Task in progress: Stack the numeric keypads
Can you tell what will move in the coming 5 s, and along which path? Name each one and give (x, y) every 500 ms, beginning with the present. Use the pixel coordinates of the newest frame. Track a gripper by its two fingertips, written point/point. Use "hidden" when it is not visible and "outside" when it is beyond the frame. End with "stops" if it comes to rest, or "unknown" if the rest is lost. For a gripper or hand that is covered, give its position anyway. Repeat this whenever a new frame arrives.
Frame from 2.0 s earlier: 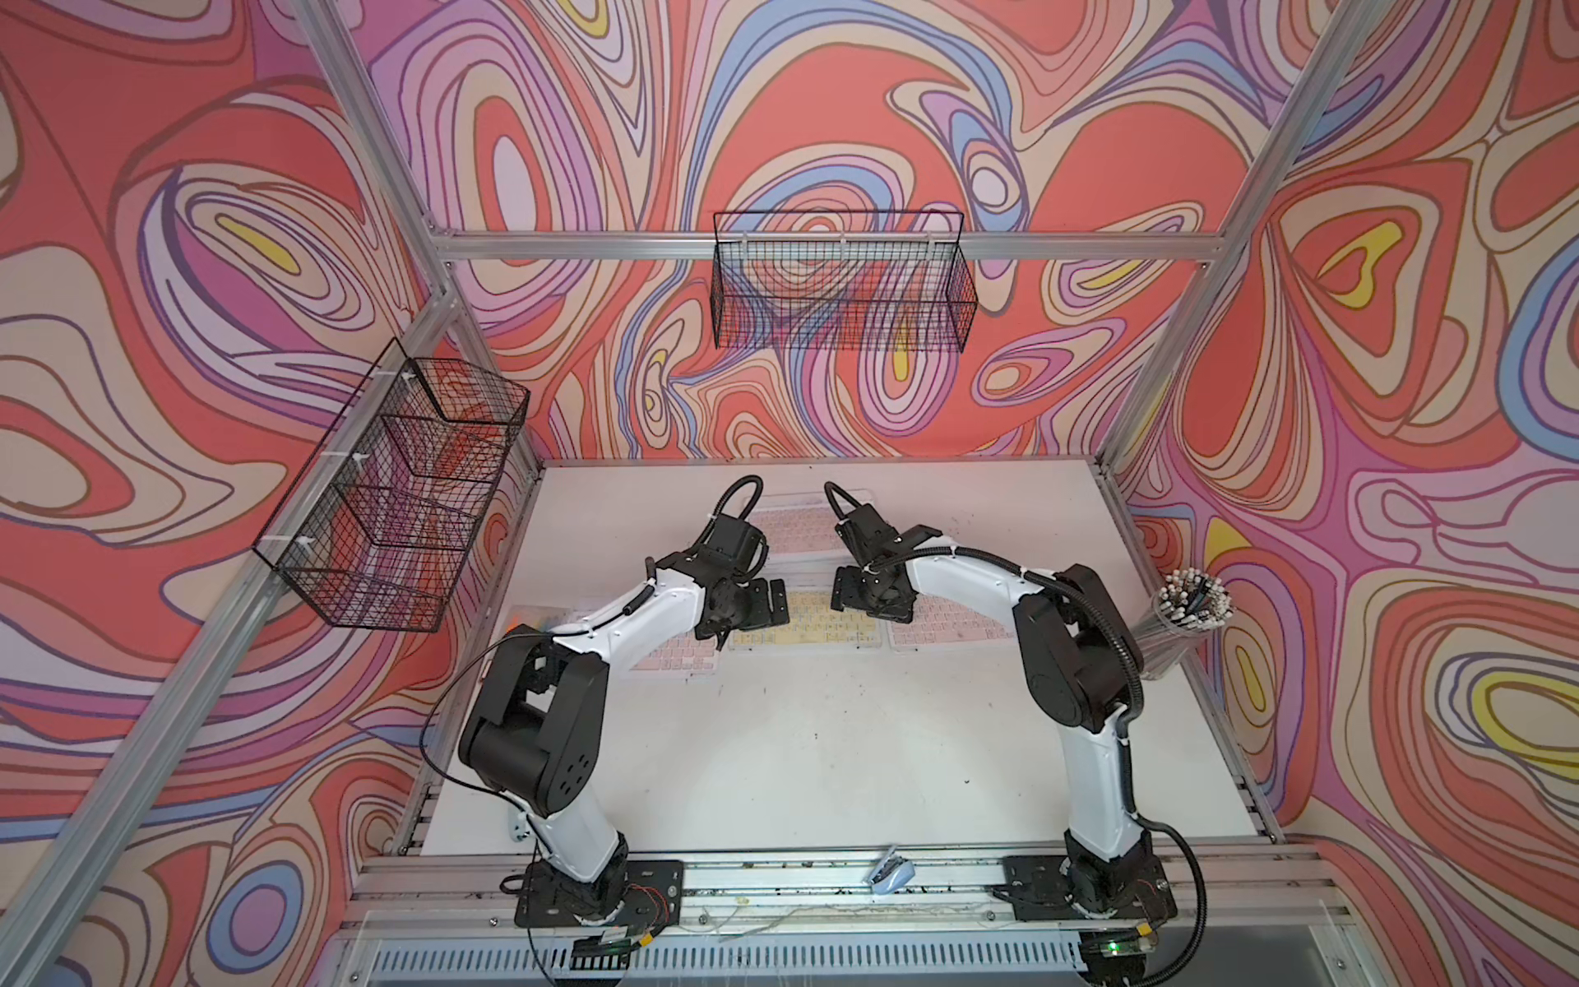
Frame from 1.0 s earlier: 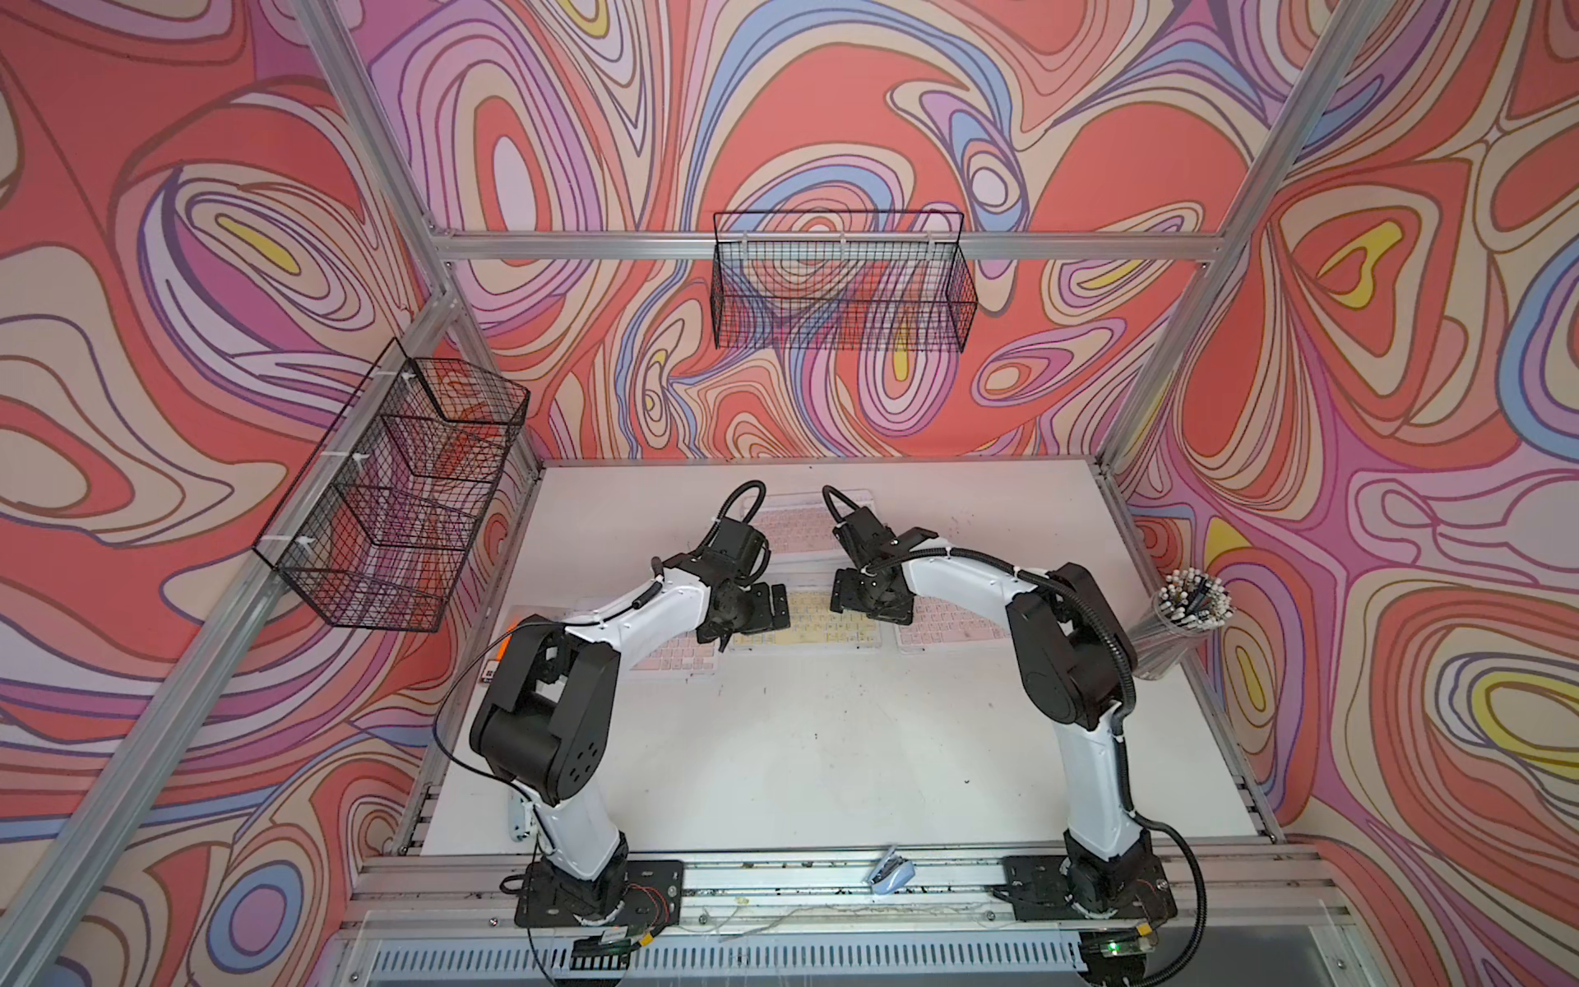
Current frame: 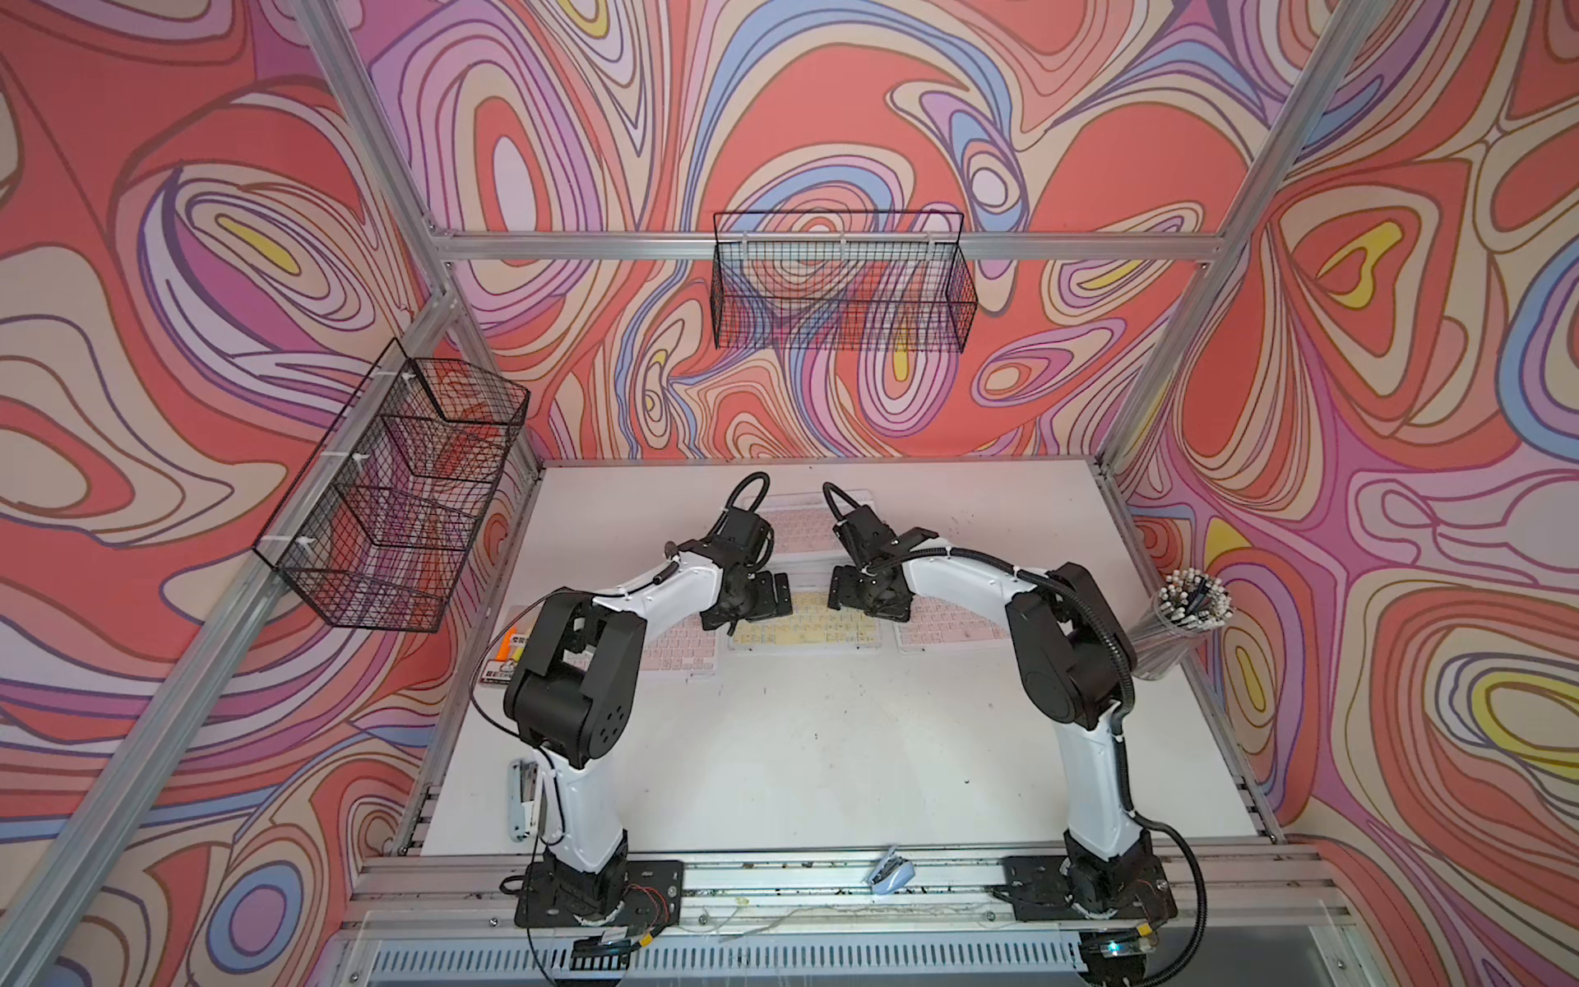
robot's right gripper: (837, 601)/(883, 610) (833, 600)/(878, 608) (832, 599)/(878, 608) (832, 597)/(873, 607) (838, 593)/(872, 606) (845, 590)/(870, 609) (847, 594)/(870, 615) (849, 578)/(870, 601) (849, 565)/(867, 586) (848, 552)/(863, 573) (826, 568)/(839, 588)

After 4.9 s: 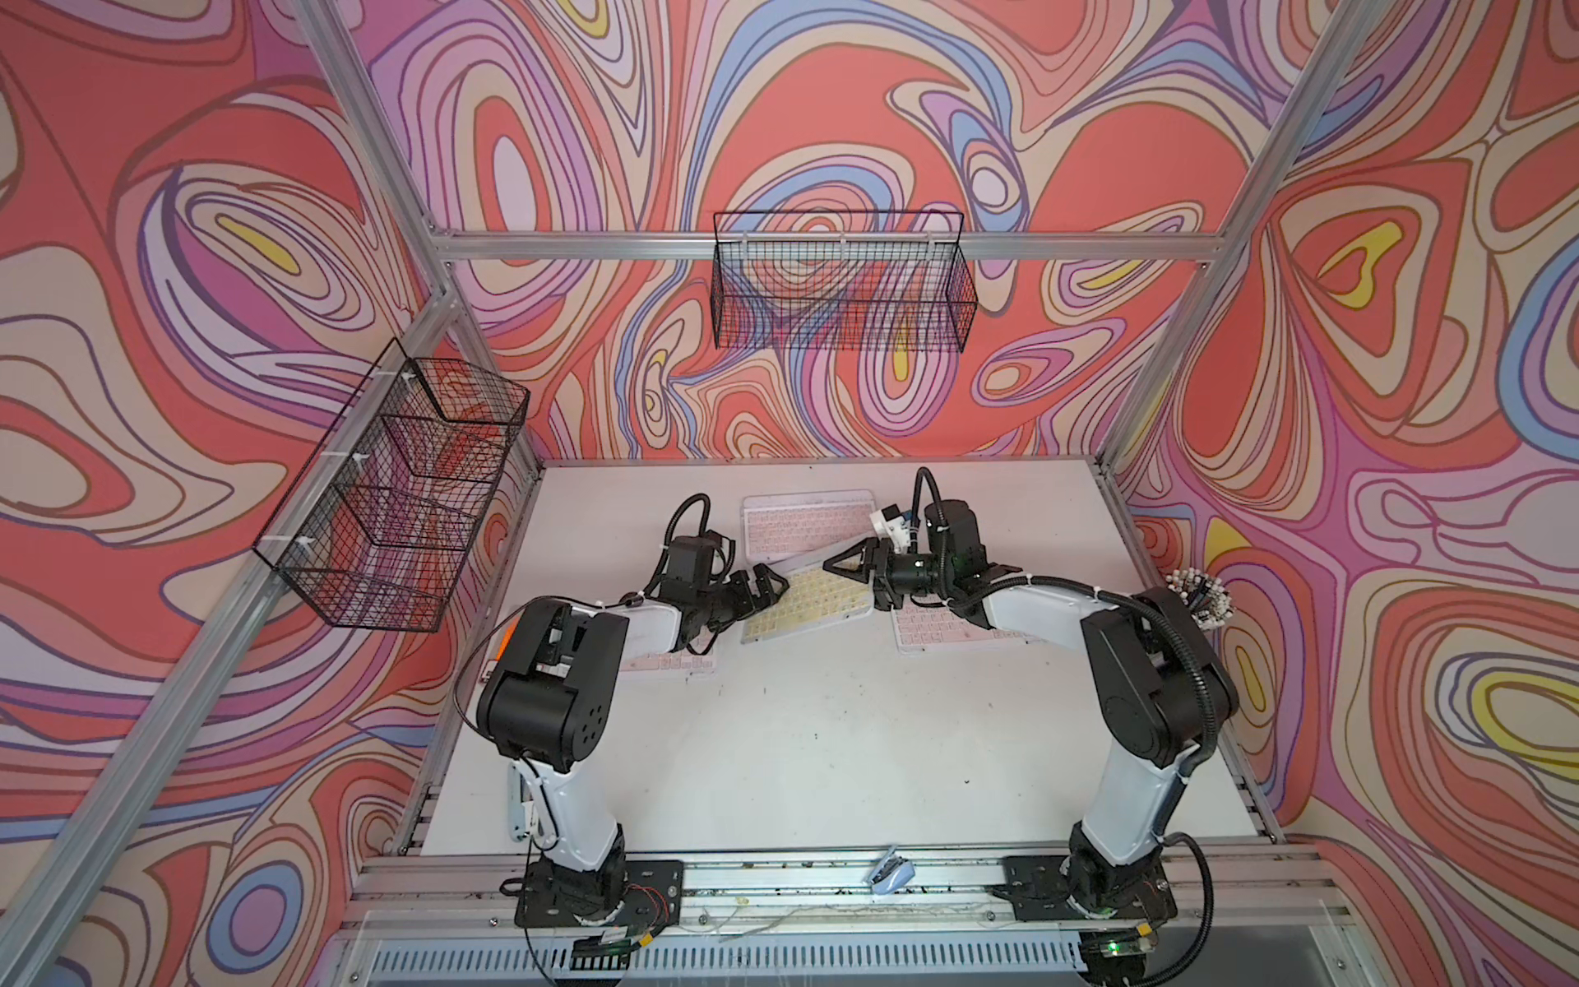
yellow keypad: (807, 592) (814, 602) (814, 594) (814, 591) (818, 582) (818, 568) (813, 543) (809, 520) stops
robot's left gripper: (749, 608)/(788, 587) (750, 611)/(788, 589) (747, 619)/(785, 595) (746, 620)/(784, 596) (741, 627)/(780, 601) (735, 609)/(774, 580) (736, 575)/(774, 546) (738, 548)/(776, 519) (733, 531)/(769, 501) (717, 531)/(752, 499) (714, 551)/(750, 518)
robot's right gripper: (825, 565)/(837, 584) (834, 579)/(852, 597) (851, 572)/(865, 584) (860, 576)/(862, 579) (866, 572)/(866, 572) (868, 555)/(868, 556) (864, 535)/(864, 535) (861, 508)/(861, 509) stops

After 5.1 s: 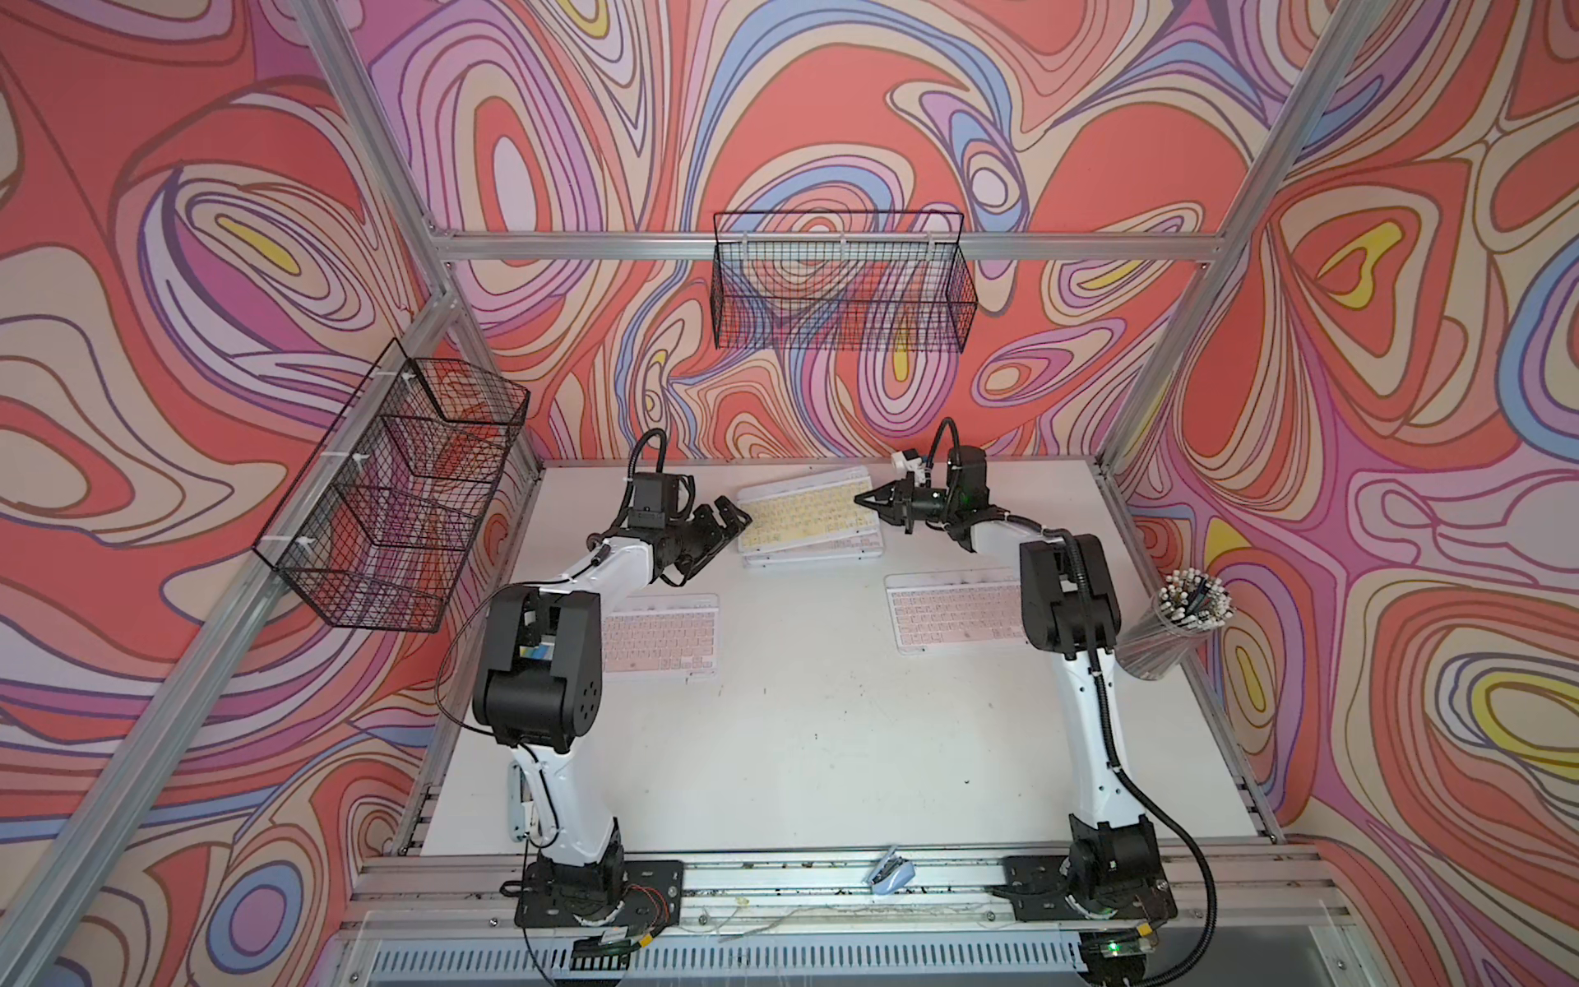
robot's left gripper: (714, 551)/(750, 518) (717, 551)/(752, 519) (720, 552)/(756, 520) (726, 553)/(762, 522) (733, 555)/(769, 525) (726, 561)/(768, 534) (703, 565)/(761, 552) (656, 621)/(718, 608) (601, 638)/(656, 608) (619, 644)/(672, 615) (657, 645)/(709, 623)
robot's right gripper: (857, 498)/(857, 498) (862, 503)/(862, 503) (863, 503)/(866, 512) (866, 509)/(872, 519) (871, 507)/(879, 517) (877, 504)/(900, 521) (859, 519)/(913, 519) (876, 581)/(924, 587) (857, 596)/(905, 600) (837, 605)/(884, 607) (829, 611)/(876, 613)

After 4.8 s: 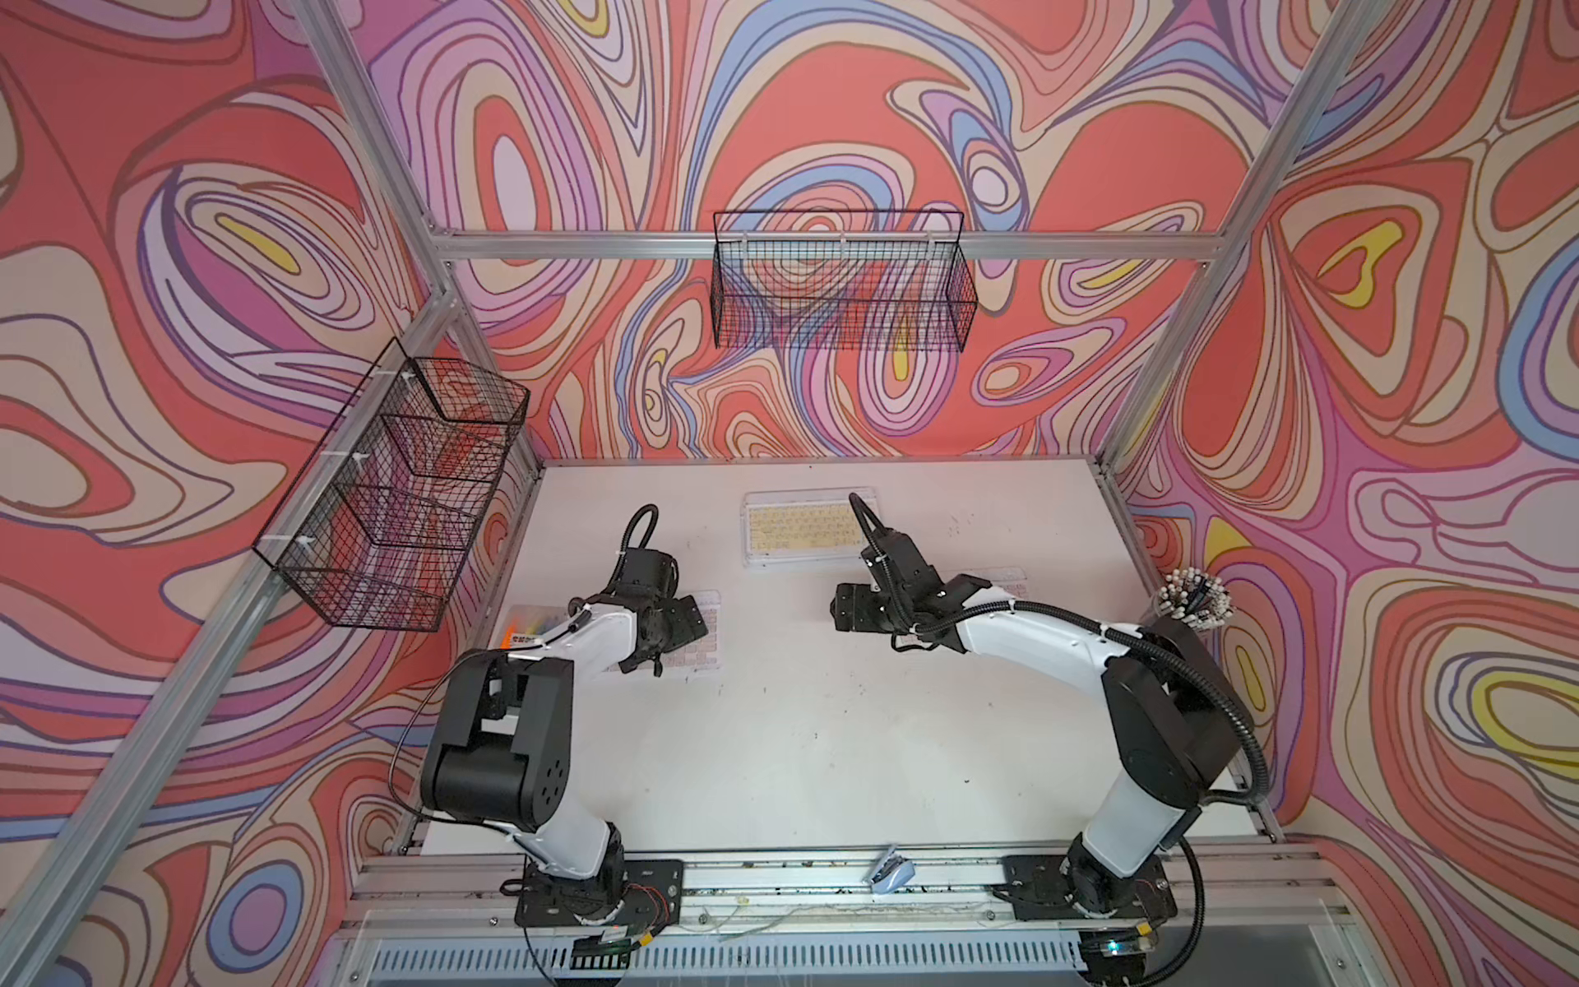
pink keypad: (651, 639) (664, 642) (666, 632) (670, 629) (675, 627) (683, 626) (696, 625) (719, 627) (759, 633) (797, 639) (799, 642)
robot's left gripper: (643, 651)/(695, 626) (699, 638)/(750, 623) (742, 672)/(796, 666) (639, 657)/(694, 622) (582, 675)/(628, 626) (598, 681)/(641, 634) (610, 666)/(651, 621) (628, 648)/(666, 607) (692, 644)/(737, 615) stops
robot's right gripper: (833, 608)/(880, 610) (828, 612)/(875, 614) (825, 616)/(872, 618) (780, 596)/(823, 593) (737, 584)/(776, 580) (722, 592)/(758, 588) (716, 600)/(750, 597) (746, 635)/(781, 636) (799, 650)/(842, 653) (799, 601)/(848, 600) (822, 608)/(872, 605)

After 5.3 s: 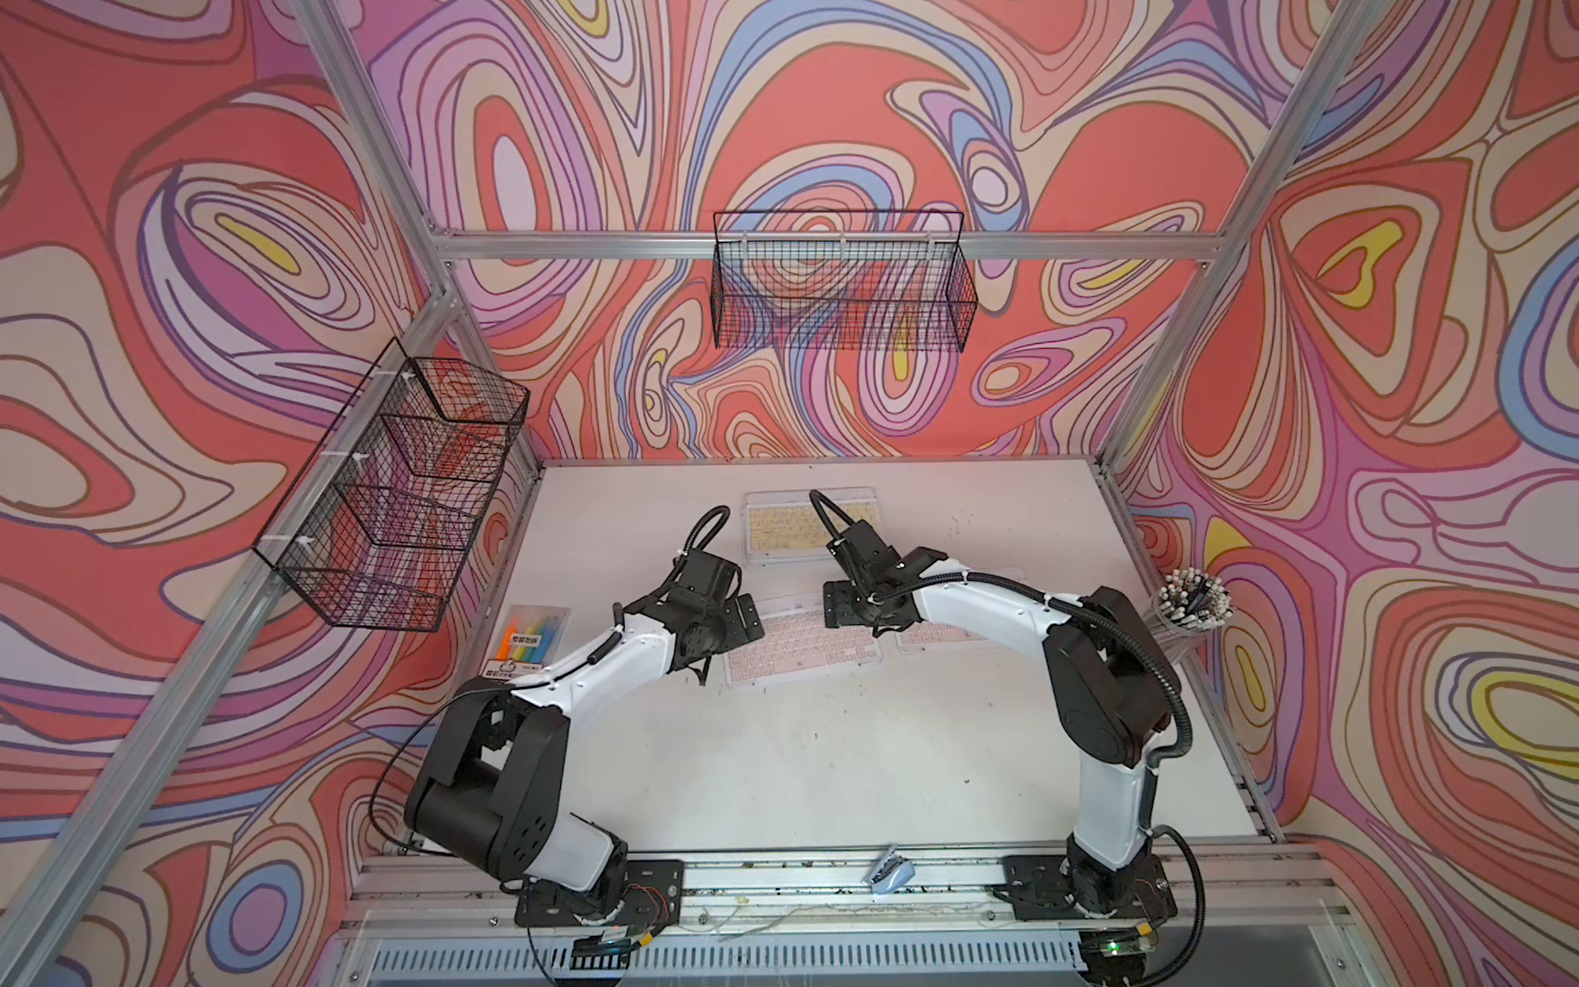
robot's right gripper: (830, 611)/(879, 609) (834, 626)/(880, 626) (827, 627)/(872, 628) (821, 628)/(863, 633) (829, 626)/(865, 635) (839, 620)/(865, 635) (843, 623)/(857, 639) (843, 605)/(850, 622) (838, 618)/(845, 632) (846, 623)/(850, 628) (844, 617)/(844, 618)

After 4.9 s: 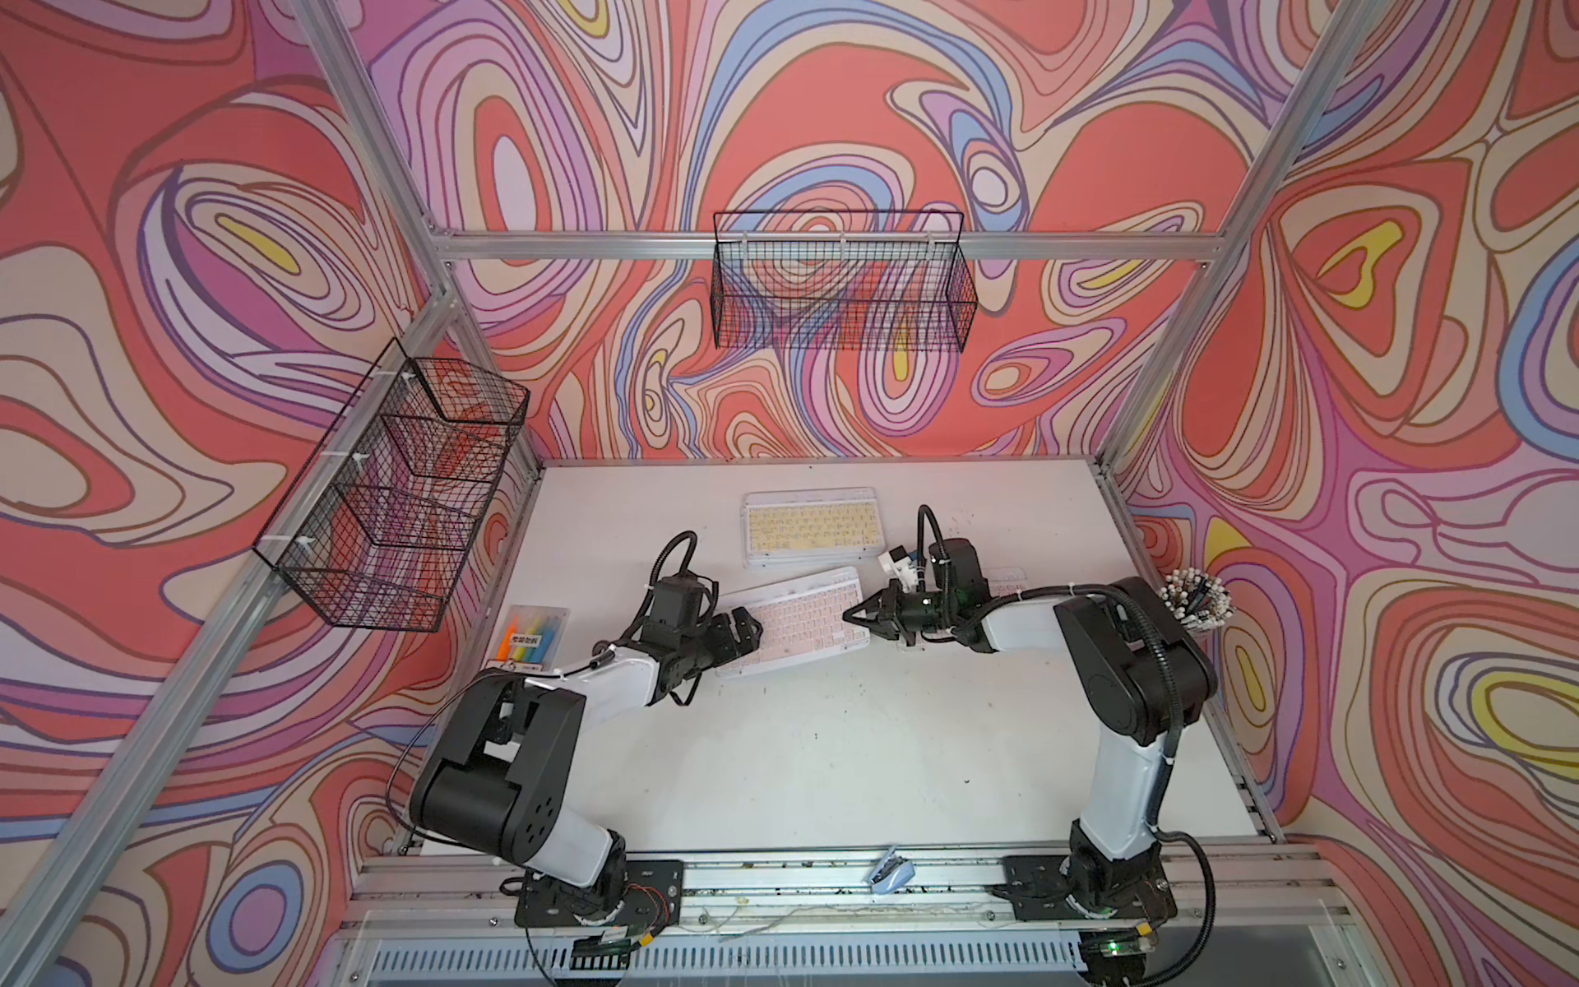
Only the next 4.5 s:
pink keypad: (797, 622) (794, 616) (788, 598) (793, 568) (805, 543) (816, 515) stops
robot's left gripper: (717, 650)/(761, 630) (716, 655)/(753, 628) (716, 646)/(752, 617) (717, 614)/(753, 585) (719, 577)/(756, 548) stops
robot's right gripper: (844, 618)/(844, 618) (842, 613)/(842, 614) (837, 593)/(838, 594) (839, 566)/(839, 566) (858, 531)/(858, 532) (867, 509)/(867, 509) (866, 505)/(866, 506) (868, 508)/(868, 508) stops

